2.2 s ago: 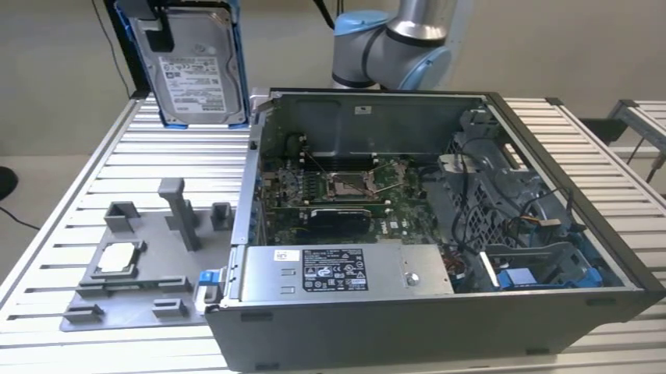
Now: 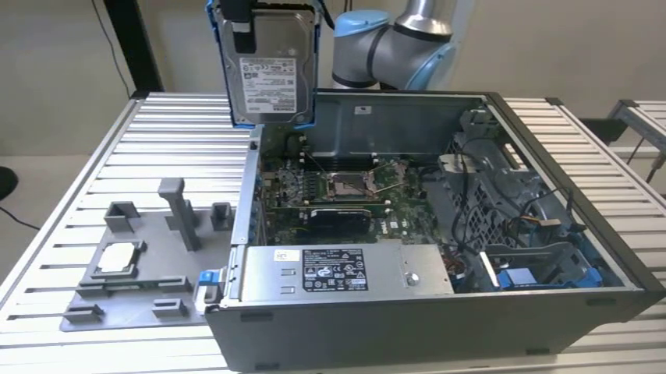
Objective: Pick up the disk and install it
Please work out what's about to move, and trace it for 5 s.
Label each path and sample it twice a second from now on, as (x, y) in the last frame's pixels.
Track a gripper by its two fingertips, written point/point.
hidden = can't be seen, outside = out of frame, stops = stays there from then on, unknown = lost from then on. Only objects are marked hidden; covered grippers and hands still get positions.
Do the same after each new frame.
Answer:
hard drive in blue caddy: (268, 68) (286, 68) (304, 68) (323, 68) (341, 68) (359, 68) (377, 68) (391, 68) (406, 68) (423, 69) (438, 69)
gripper: (251, 45)/(251, 45) (269, 45)/(269, 45) (287, 45)/(287, 45) (304, 46)/(304, 46) (322, 46)/(322, 46) (339, 46)/(339, 46) (357, 47)/(357, 47) (375, 47)/(375, 47) (392, 48)/(392, 48) (409, 48)/(409, 48) (425, 48)/(425, 48)

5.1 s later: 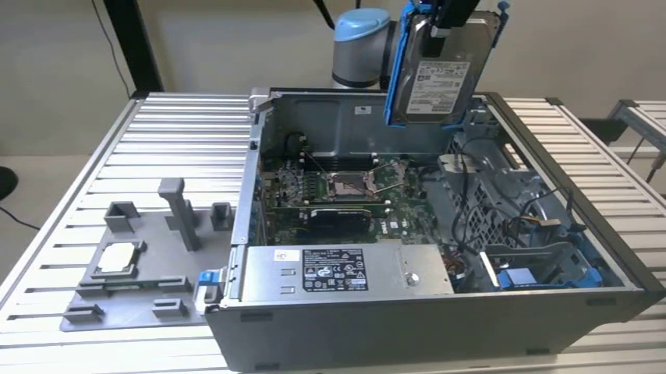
hard drive in blue caddy: (441, 69) (458, 69) (474, 69) (488, 69) (503, 70) (508, 70) (508, 70) (510, 71) (513, 73) (518, 75) (522, 77)
gripper: (429, 48)/(429, 48) (445, 49)/(445, 49) (460, 49)/(460, 49) (476, 49)/(476, 49) (490, 50)/(490, 50) (497, 50)/(497, 50) (498, 50)/(498, 50) (498, 50)/(498, 50) (501, 54)/(501, 54) (506, 58)/(506, 58) (511, 62)/(511, 62)

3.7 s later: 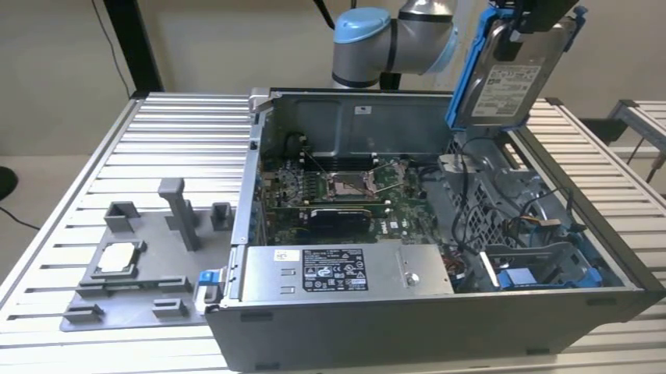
hard drive in blue caddy: (511, 72) (515, 74) (519, 76) (524, 78) (528, 80) (534, 84) (541, 89) (548, 94) (556, 100) (564, 107) (574, 115)
gripper: (499, 51)/(499, 51) (503, 55)/(503, 55) (508, 60)/(508, 60) (513, 64)/(513, 64) (517, 61)/(517, 61) (522, 60)/(522, 60) (528, 66)/(528, 66) (536, 71)/(536, 71) (545, 78)/(545, 78) (554, 86)/(554, 86) (564, 94)/(564, 94)

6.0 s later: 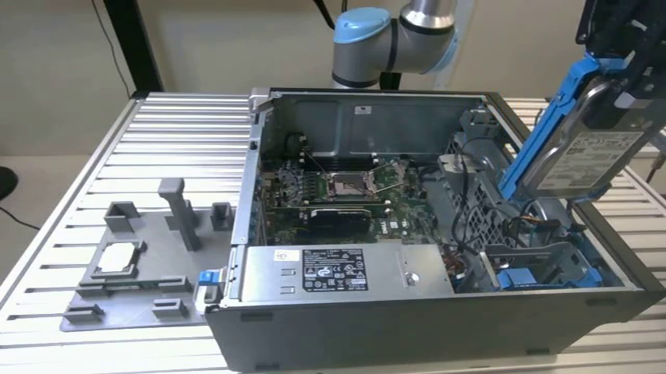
hard drive in blue caddy: (593, 134) (598, 143) (603, 152) (608, 161) (613, 169) (609, 173) (605, 178) (600, 182) (599, 182) stops
gripper: (586, 112)/(586, 112) (599, 122)/(599, 122) (613, 134)/(613, 134) (622, 143)/(622, 143) (620, 148)/(620, 148) (615, 155)/(615, 155) (610, 162)/(610, 162) stops

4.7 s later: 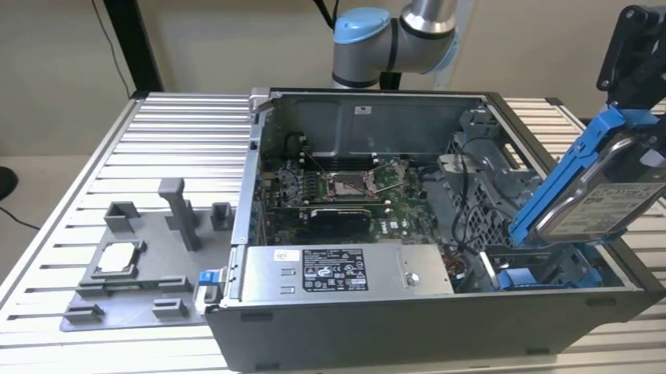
hard drive in blue caddy: (598, 182) (594, 187) (589, 192) (586, 197) (582, 202) (578, 207) (574, 210) (571, 213) (567, 216) (564, 219) (561, 223)
gripper: (607, 162)/(607, 162) (604, 165)/(604, 165) (598, 172)/(598, 172) (593, 179)/(593, 179) (590, 183)/(590, 183) (586, 187)/(586, 187) (582, 190)/(582, 190) (578, 194)/(578, 194) (576, 197)/(576, 197) (573, 200)/(573, 200) (569, 204)/(569, 204)

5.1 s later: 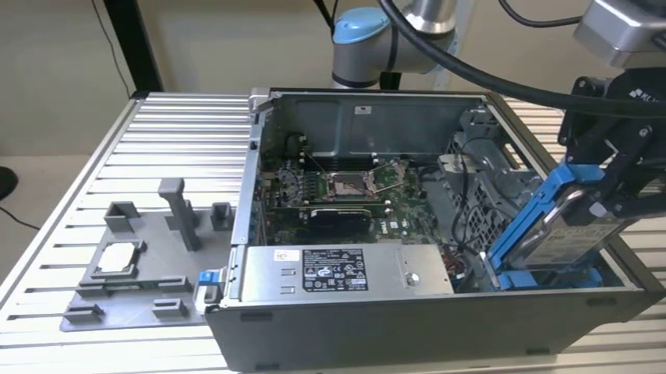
hard drive in blue caddy: (560, 223) (556, 229) (552, 234) (547, 239) (544, 243) (541, 247) (538, 251) (538, 251) (538, 252) (536, 255) (525, 267)
gripper: (568, 205)/(568, 205) (564, 210)/(564, 210) (559, 216)/(559, 216) (554, 222)/(554, 222) (549, 228)/(549, 228) (544, 234)/(544, 234) stops

